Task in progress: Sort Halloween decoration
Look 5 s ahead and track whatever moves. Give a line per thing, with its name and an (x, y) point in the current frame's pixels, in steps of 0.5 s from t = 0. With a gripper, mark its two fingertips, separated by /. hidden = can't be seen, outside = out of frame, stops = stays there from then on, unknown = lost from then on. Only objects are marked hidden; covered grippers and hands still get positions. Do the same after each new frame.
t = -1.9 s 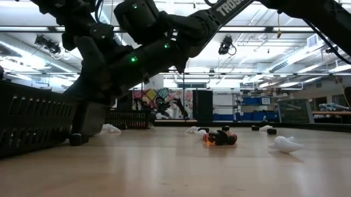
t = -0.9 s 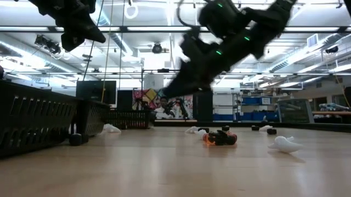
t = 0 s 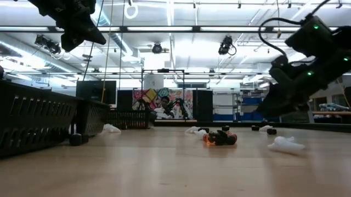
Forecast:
white ghost figurine: (266, 129) (266, 129) (266, 129) (264, 129) (261, 129) (258, 130) (257, 130) (257, 130) (255, 130) (253, 130) (248, 130)
robot's right gripper: (255, 113)/(262, 117) (261, 113)/(270, 115) (258, 123)/(268, 124) (257, 132)/(266, 132) (257, 132)/(261, 133) (247, 122)/(248, 125) (246, 121)/(246, 124) (253, 128)/(249, 128) (256, 133)/(253, 132) (253, 131)/(252, 131) (249, 126)/(249, 127)

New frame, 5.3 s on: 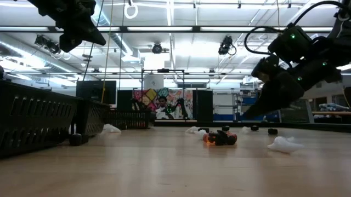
white ghost figurine: (246, 130) (246, 130) (246, 130) (245, 130) (243, 130) (238, 130) (234, 131) (233, 131) hidden hidden hidden
robot's right gripper: (242, 118)/(242, 119) (241, 118)/(239, 120) (231, 124)/(230, 126) (229, 134)/(228, 135) (227, 134)/(227, 134) (219, 126)/(219, 127) (210, 116)/(210, 117) (232, 118)/(229, 120) (240, 125)/(236, 126) (235, 132)/(232, 135) (228, 140)/(227, 140)

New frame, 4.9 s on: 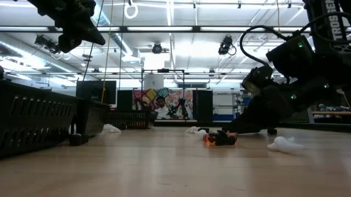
robot's left gripper: (104, 43)/(104, 42) (104, 43)/(104, 43) (104, 43)/(104, 43) (104, 43)/(104, 43) (104, 43)/(104, 42) (104, 43)/(104, 42) (94, 48)/(94, 47) (70, 68)/(70, 67) (73, 73)/(73, 72) (96, 84)/(96, 82) (112, 84)/(113, 82)
robot's right gripper: (228, 139)/(227, 140) (229, 141)/(228, 141) (230, 142)/(229, 142) (222, 131)/(222, 131) (194, 107)/(194, 108) (135, 79)/(135, 80) (65, 64)/(67, 66) (39, 88)/(43, 91) (69, 51)/(73, 58) (165, 67)/(164, 72) (210, 108)/(210, 114)

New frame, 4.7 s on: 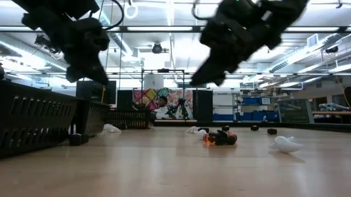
small black cauldron: (203, 131) (203, 131) (202, 130) (202, 130) (194, 121) (164, 91) (80, 58) (14, 61) hidden hidden hidden
robot's left gripper: (107, 83)/(108, 81) (115, 82)/(116, 80) (117, 80)/(118, 78) (116, 80)/(118, 78) (116, 80)/(118, 78) (114, 76)/(115, 73) (113, 63)/(113, 60) (109, 58)/(109, 55) (107, 56)/(107, 53) (103, 60)/(103, 57) (104, 59)/(104, 56)
robot's right gripper: (191, 81)/(190, 86) (210, 114)/(210, 116) (198, 127)/(200, 128) (199, 134)/(200, 134) (199, 132)/(199, 132) (168, 96)/(168, 96) (93, 51)/(93, 54) outside (6, 54)/(20, 70) (127, 45)/(128, 53) (183, 54)/(185, 59)

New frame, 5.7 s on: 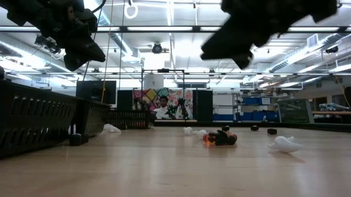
robot's right gripper: (201, 52)/(201, 59) (238, 69)/(236, 78) (240, 75)/(240, 82) (234, 75)/(236, 80) (238, 73)/(240, 78) (250, 79)/(250, 83) (248, 74)/(249, 79) (241, 43)/(239, 54) (271, 103)/(259, 113) (272, 148)/(253, 150) (281, 168)/(269, 162)

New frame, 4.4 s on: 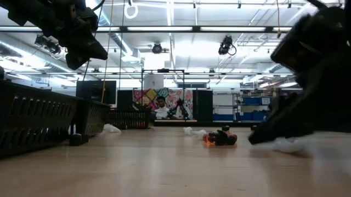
white ghost figurine: (286, 144) hidden hidden hidden (108, 58) (103, 61) (99, 64) hidden hidden hidden hidden
robot's left gripper: (106, 57)/(106, 54) (106, 57)/(106, 54) (106, 57)/(106, 54) (106, 57)/(106, 54) (116, 43)/(117, 39) (117, 10)/(116, 5) (117, 6)/(116, 1) (108, 11)/(107, 6) (97, 30)/(97, 26) (102, 36)/(102, 33) (106, 46)/(107, 43)
robot's right gripper: (267, 137)/(250, 142) (279, 168)/(264, 160) (262, 153)/(256, 151) (178, 91)/(178, 95) (95, 55)/(98, 60) (92, 72)/(95, 74) (85, 62)/(88, 64) (62, 88)/(69, 94) (98, 46)/(102, 56) (198, 74)/(198, 80) (186, 106)/(186, 112)

